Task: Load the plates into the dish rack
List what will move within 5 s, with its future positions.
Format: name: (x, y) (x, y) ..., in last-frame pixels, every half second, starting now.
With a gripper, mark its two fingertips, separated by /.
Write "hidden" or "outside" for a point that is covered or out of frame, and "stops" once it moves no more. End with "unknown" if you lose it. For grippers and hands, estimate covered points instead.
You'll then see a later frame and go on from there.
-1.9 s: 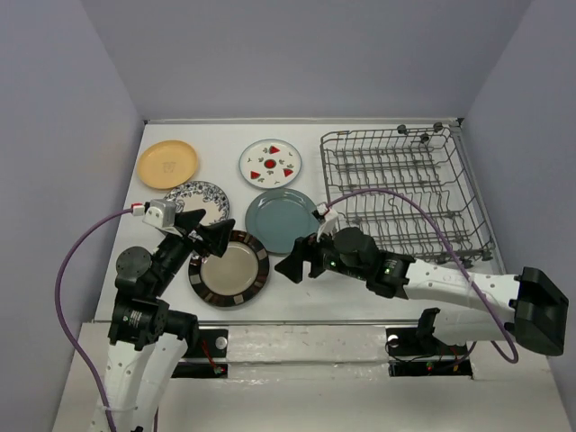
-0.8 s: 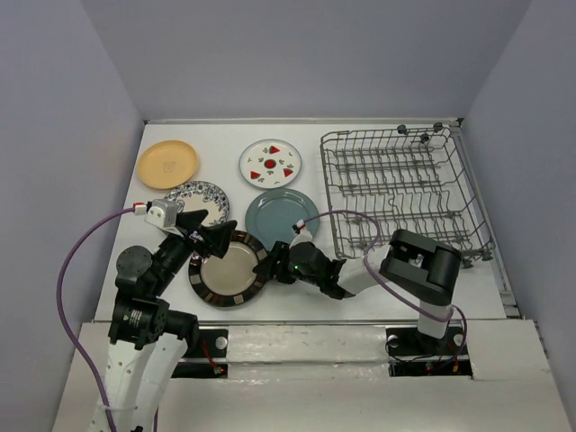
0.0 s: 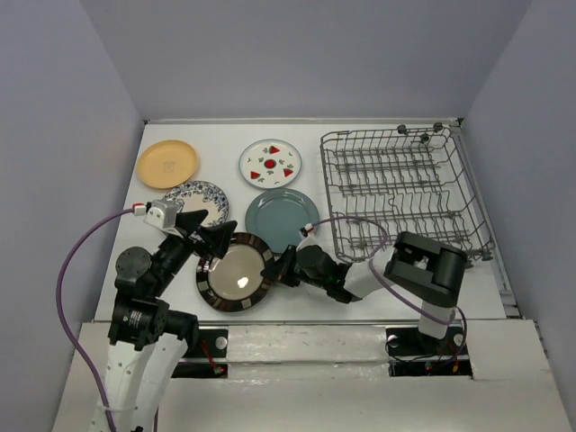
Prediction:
dark-rimmed beige plate: (236, 272) (264, 235) (389, 154) (447, 144) (448, 159) (448, 165) (443, 172) (442, 179) stops
robot's left gripper: (207, 210)/(234, 220) (206, 211)/(233, 222) (214, 218)/(239, 234) (226, 225)/(249, 243) (227, 227)/(250, 245) (227, 227)/(250, 245) (227, 227)/(250, 245) (228, 227)/(251, 245) (229, 226)/(252, 244) (224, 223)/(249, 236) (231, 225)/(257, 228)
robot's right gripper: (262, 272)/(262, 272) (290, 227)/(290, 227) (420, 142)/(421, 142) (476, 137)/(477, 137) (468, 153)/(469, 153) (469, 157)/(469, 157) (463, 167)/(463, 167) (450, 173)/(472, 175) (453, 158)/(479, 163) (441, 129)/(464, 137) (343, 160)/(359, 159)

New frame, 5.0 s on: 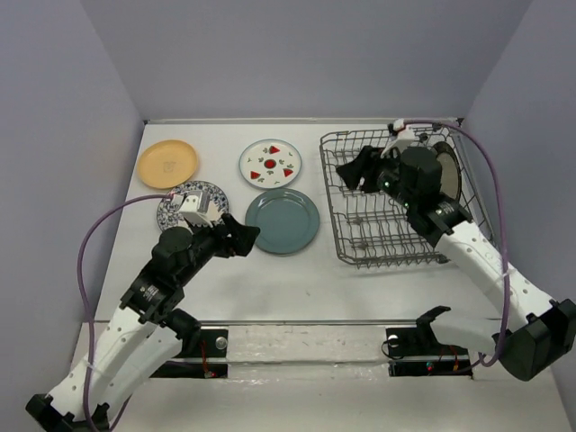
teal plate: (283, 220) (283, 220) (283, 220) (285, 220) (281, 221) (264, 231) (267, 234) (279, 235) (293, 233) (324, 199) (400, 163)
robot's left gripper: (233, 226)/(259, 228) (247, 245)/(261, 236) (248, 243)/(261, 231) (256, 232)/(262, 226) (252, 226)/(252, 226) (233, 235)/(233, 235) (231, 231)/(231, 231) (243, 231)/(243, 231) (244, 225)/(248, 225) (208, 212)/(233, 211) (210, 226)/(237, 229)
robot's right gripper: (338, 167)/(353, 166) (326, 215)/(339, 211) (330, 228)/(342, 222) (330, 233)/(341, 227) (325, 235)/(338, 229) (305, 239)/(319, 233) (295, 222)/(309, 214) (302, 221)/(313, 213) (310, 229)/(310, 229) (349, 190)/(349, 190) (427, 161)/(429, 161)

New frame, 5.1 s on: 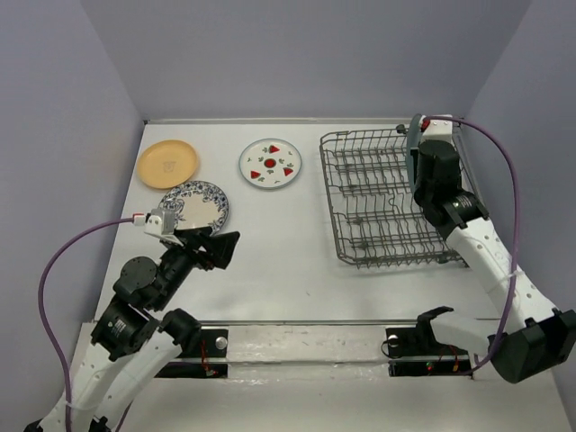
teal plate: (416, 156) (423, 163) (424, 171) (424, 175) (423, 178) stops
robot's left gripper: (212, 227)/(238, 232) (220, 233)/(245, 240) (219, 235)/(244, 242) (219, 235)/(243, 242) (219, 235)/(243, 242) (221, 235)/(246, 241) (231, 236)/(258, 241) (239, 237)/(259, 231) (185, 243)/(194, 226) (180, 249)/(185, 230) (183, 240)/(185, 234)
robot's right gripper: (435, 160)/(436, 160) (443, 161)/(445, 161) (440, 170)/(441, 170) (442, 173)/(443, 173) (438, 179)/(440, 179) (431, 168)/(454, 171) (415, 139)/(434, 145) (304, 211)/(317, 206) (312, 243)/(323, 236) (314, 251)/(324, 243) (312, 253)/(322, 245)

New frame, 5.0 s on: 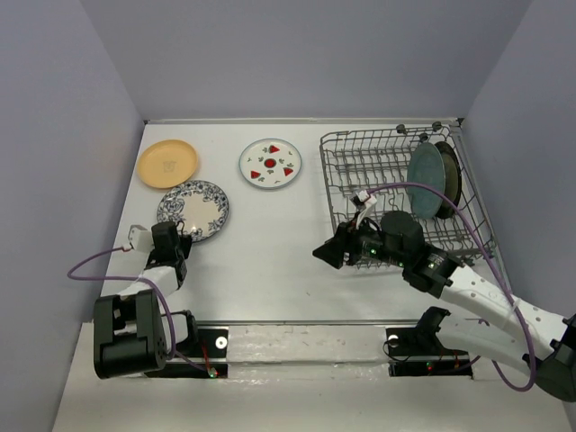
blue floral plate: (193, 212) (201, 213) (226, 220) (242, 222) (261, 216) (296, 194) (369, 153) (406, 165) (404, 176) stops
robot's left gripper: (183, 240)/(184, 236) (188, 239)/(189, 236) (201, 238)/(201, 237) (213, 236)/(214, 235) (226, 227)/(227, 226) (226, 221)/(237, 218) (221, 221)/(244, 227) (230, 227)/(252, 236) (232, 228)/(254, 238) (232, 228)/(255, 237) (232, 228)/(256, 231)
robot's right gripper: (312, 253)/(322, 245) (311, 252)/(321, 244) (293, 251)/(307, 244) (281, 228)/(298, 223) (288, 221)/(303, 218) (301, 216)/(301, 216) (397, 165)/(397, 165) (433, 171)/(434, 171) (427, 175)/(428, 175) (422, 180)/(424, 180) (410, 179)/(425, 181)

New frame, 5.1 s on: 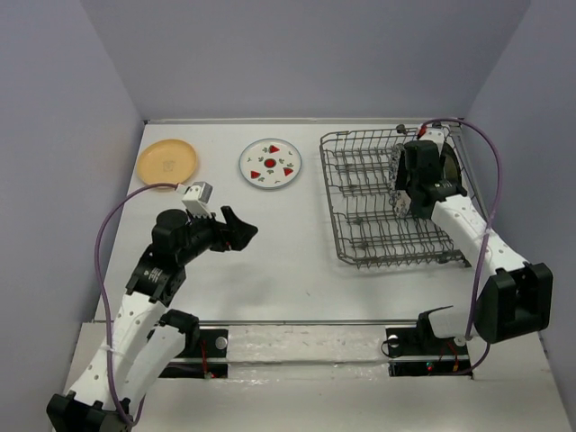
white watermelon-pattern plate: (270, 164) (270, 164) (270, 164) (270, 164) (273, 164) (274, 179) (271, 191) (276, 190) (302, 193) (340, 186) (376, 177)
robot's left gripper: (232, 226)/(256, 228) (232, 216)/(252, 207) (238, 193)/(254, 180) (240, 183)/(258, 172) (249, 174)/(253, 171) (247, 187)/(247, 187) (238, 202)/(238, 202) (239, 194)/(240, 194) (248, 202)/(252, 200) (235, 200)/(254, 202) (217, 208)/(242, 213)
robot's right gripper: (408, 178)/(427, 181) (399, 169)/(423, 174) (382, 186)/(401, 187) (372, 205)/(389, 204) (368, 204)/(384, 203) (353, 210)/(368, 209) (309, 218)/(327, 215) (299, 200)/(319, 197) (309, 189)/(310, 189) (385, 177)/(387, 177) (404, 165)/(407, 165)

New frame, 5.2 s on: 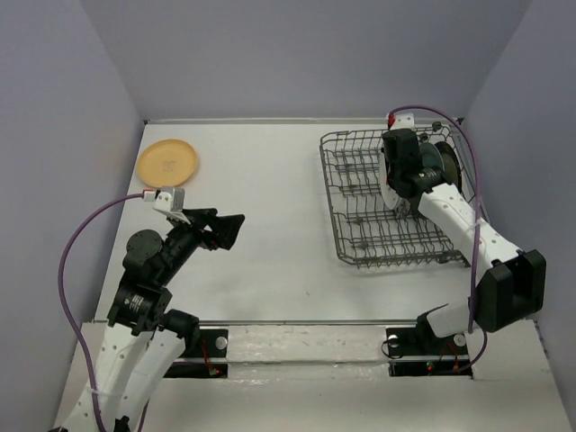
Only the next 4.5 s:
yellow plate: (167, 164) (167, 164) (167, 164) (167, 164) (167, 164) (167, 164) (177, 161) (206, 147) (273, 171) (298, 195)
robot's left gripper: (217, 209)/(243, 214) (217, 209)/(243, 214) (220, 210)/(246, 213) (231, 207)/(254, 201) (198, 199)/(212, 179) (158, 188)/(168, 166) (165, 182)/(166, 182) (189, 168)/(189, 168) (250, 180)/(250, 180) (260, 202)/(270, 201)
robot's right gripper: (404, 166)/(406, 166) (397, 175)/(399, 175) (389, 177)/(407, 177) (385, 160)/(412, 162) (354, 197)/(374, 193) (346, 215)/(362, 208) (341, 216)/(357, 210) (327, 215)/(344, 208) (319, 194)/(339, 186) (315, 193)/(317, 193)

